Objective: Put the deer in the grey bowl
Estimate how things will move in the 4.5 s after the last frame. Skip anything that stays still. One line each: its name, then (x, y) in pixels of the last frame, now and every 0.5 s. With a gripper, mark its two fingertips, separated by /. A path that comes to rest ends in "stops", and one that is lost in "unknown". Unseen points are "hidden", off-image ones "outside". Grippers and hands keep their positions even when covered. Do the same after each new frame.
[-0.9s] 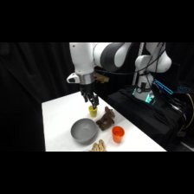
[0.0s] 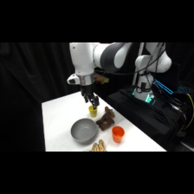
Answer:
brown plush deer: (106, 119) (106, 119) (106, 119) (106, 120) (107, 120) (105, 111) (104, 102) (92, 103) (88, 112) (87, 123)
robot gripper: (86, 102)/(95, 109) (94, 109)/(103, 116) (102, 116)/(110, 123) (103, 118)/(109, 123) (105, 119)/(107, 120) (103, 110)/(105, 111) (101, 101)/(102, 102) (88, 100)/(90, 102) (83, 109)/(85, 111) (80, 119)/(82, 122)

